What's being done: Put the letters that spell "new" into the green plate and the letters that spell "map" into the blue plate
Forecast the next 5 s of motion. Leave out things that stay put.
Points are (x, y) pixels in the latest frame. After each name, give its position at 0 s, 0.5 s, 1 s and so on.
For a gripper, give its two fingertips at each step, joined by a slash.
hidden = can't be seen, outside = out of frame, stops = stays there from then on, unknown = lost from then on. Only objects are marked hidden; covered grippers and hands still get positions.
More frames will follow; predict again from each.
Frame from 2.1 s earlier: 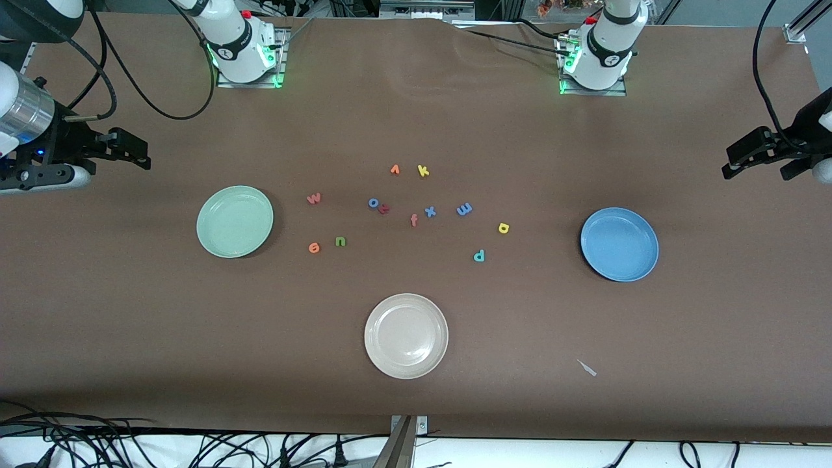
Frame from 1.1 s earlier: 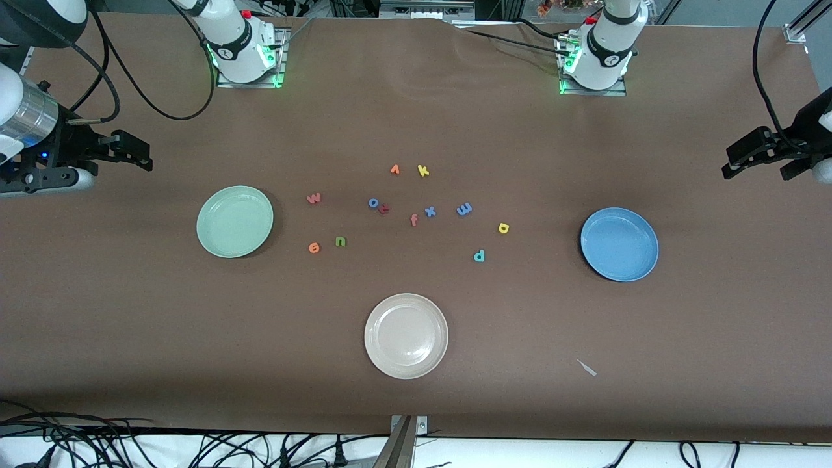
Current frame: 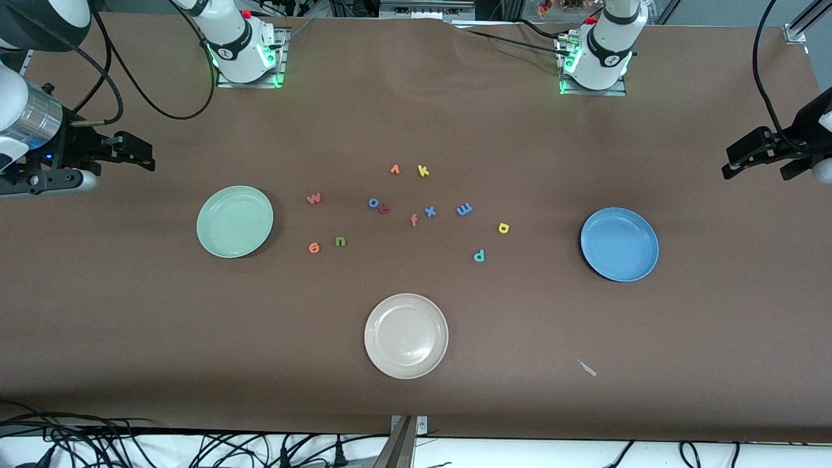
robot's right gripper: (107, 176)/(155, 171) (108, 177)/(156, 173) (109, 180)/(157, 175) (111, 181)/(159, 176) (112, 181)/(159, 176) (112, 182)/(160, 177) (113, 183)/(161, 177) (115, 185)/(162, 179) stops

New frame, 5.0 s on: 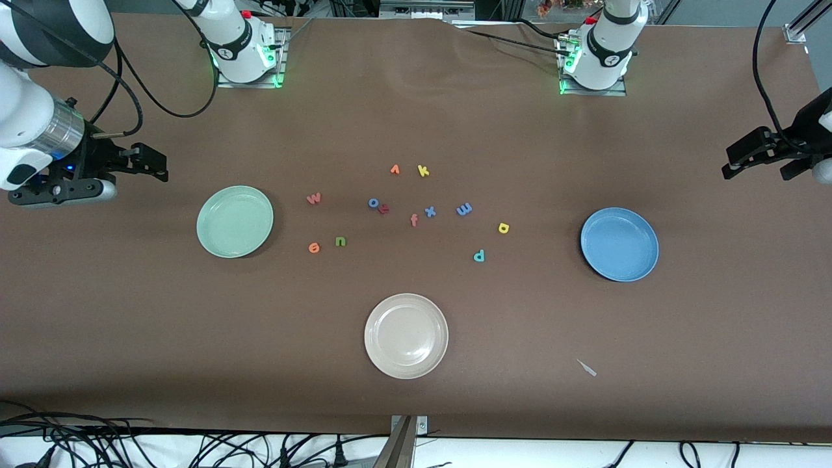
robot's right gripper: (121, 187)/(168, 181) (126, 187)/(173, 181) (128, 186)/(174, 180) (129, 187)/(175, 181) (129, 187)/(176, 181) (129, 187)/(176, 180) (129, 186)/(175, 179) (130, 187)/(176, 180) (130, 187)/(176, 180) (166, 197)/(209, 189) (243, 201)/(279, 192)

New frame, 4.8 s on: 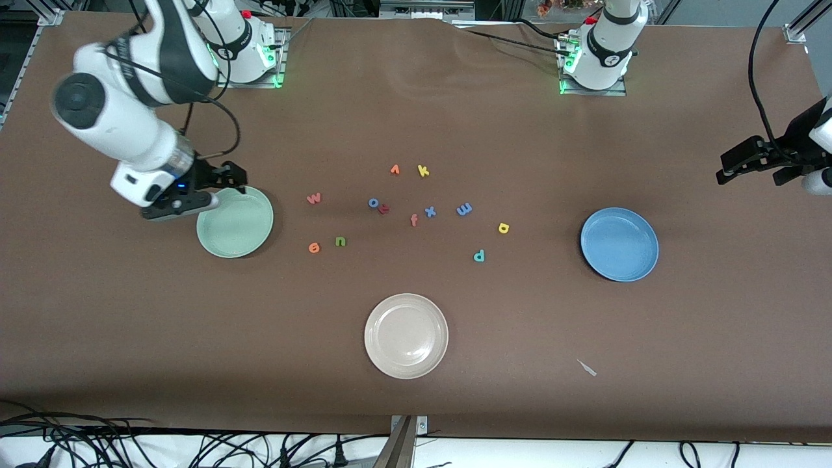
robot's left gripper: (721, 178)/(774, 179) (706, 165)/(759, 167) (699, 152)/(751, 155) (693, 169)/(743, 171) (683, 213)/(731, 216) (653, 223)/(699, 228) (585, 232)/(628, 238) (516, 242)/(556, 247) (491, 240)/(528, 246) (476, 235)/(512, 239) (464, 247)/(497, 249)
robot's right gripper: (204, 203)/(243, 194) (268, 199)/(303, 189) (299, 201)/(331, 193) (303, 202)/(334, 193) (300, 203)/(330, 194) (303, 204)/(330, 196) (308, 204)/(327, 198) (312, 203)/(326, 199) (301, 206)/(315, 202) (251, 212)/(267, 206) (225, 217)/(248, 207)

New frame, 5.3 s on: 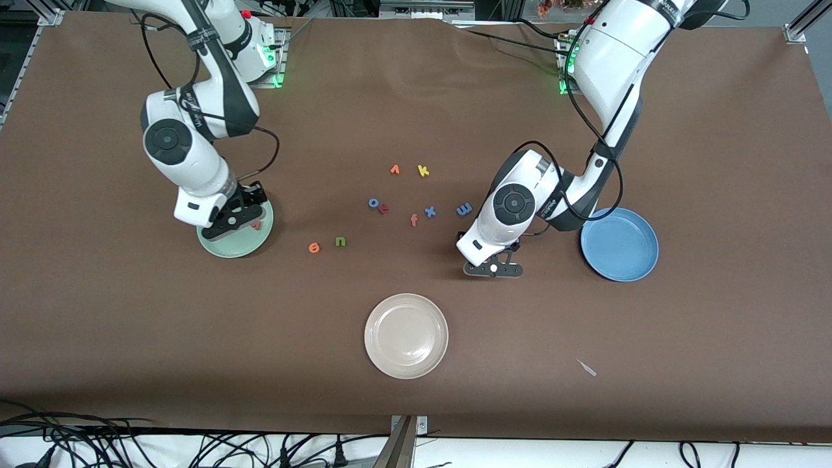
orange letter e: (313, 247) (313, 247) (313, 247) (313, 247) hidden hidden hidden (277, 252) hidden hidden hidden
robot's left gripper: (466, 248)/(497, 250) (467, 248)/(498, 250) (465, 251)/(494, 253) (470, 255)/(486, 256) (476, 258)/(486, 258) (496, 254)/(507, 255) (542, 251)/(553, 254) (589, 257)/(600, 260) (607, 253)/(618, 256) (586, 235)/(618, 246) (527, 224)/(563, 234)
robot's right gripper: (233, 224)/(259, 212) (267, 243)/(294, 233) (292, 258)/(318, 248) (306, 260)/(330, 251) (302, 256)/(325, 247) (304, 255)/(324, 248) (308, 255)/(318, 251) (271, 255)/(281, 250) (238, 237)/(248, 232) (237, 234)/(258, 225) (282, 234)/(304, 227)

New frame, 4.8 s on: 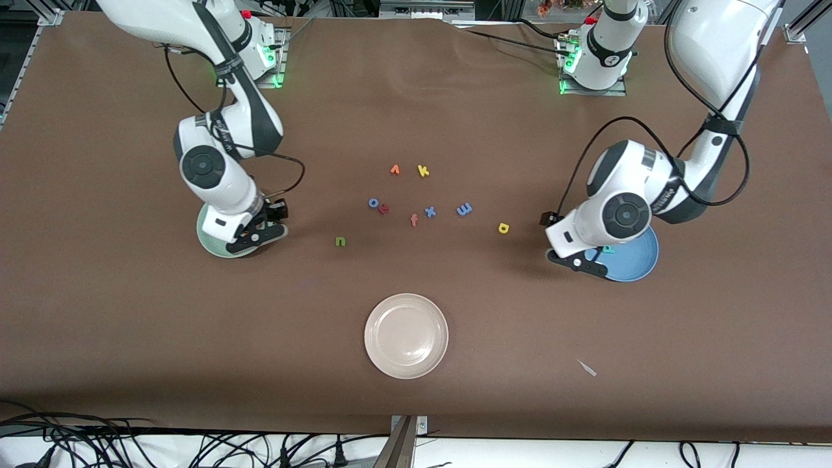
green letter n: (341, 241) (341, 241) (341, 241) (341, 241) (341, 241) (341, 241) hidden (302, 251) hidden hidden (234, 217)
robot's left gripper: (551, 225)/(587, 236) (504, 224)/(537, 232) (488, 222)/(519, 227) (490, 225)/(516, 230) (492, 227)/(516, 231) (495, 228)/(512, 231) (497, 229)/(509, 231) (504, 229)/(514, 231) (540, 239)/(550, 241) (594, 248)/(603, 252) (597, 243)/(620, 257)
robot's right gripper: (260, 234)/(281, 226) (309, 239)/(332, 235) (332, 245)/(354, 242) (333, 245)/(355, 243) (333, 243)/(354, 241) (335, 242)/(351, 241) (337, 243)/(346, 243) (297, 249)/(307, 247) (225, 234)/(235, 232) (224, 214)/(239, 210) (202, 215)/(235, 208)

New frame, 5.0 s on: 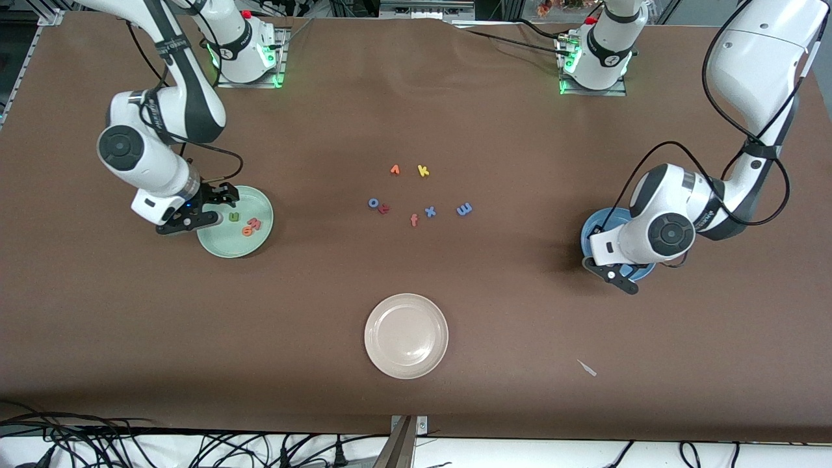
robot's left gripper: (599, 243)/(621, 257) (547, 231)/(577, 252) (484, 217)/(512, 239) (457, 205)/(483, 227) (454, 202)/(479, 223) (452, 197)/(474, 215) (457, 202)/(474, 216) (459, 204)/(474, 216) (461, 207)/(471, 215) (462, 208)/(470, 214) (479, 218)/(487, 223)
robot's right gripper: (204, 216)/(235, 208) (173, 215)/(212, 208) (121, 189)/(170, 181) (104, 189)/(155, 182) (111, 184)/(158, 179) stops

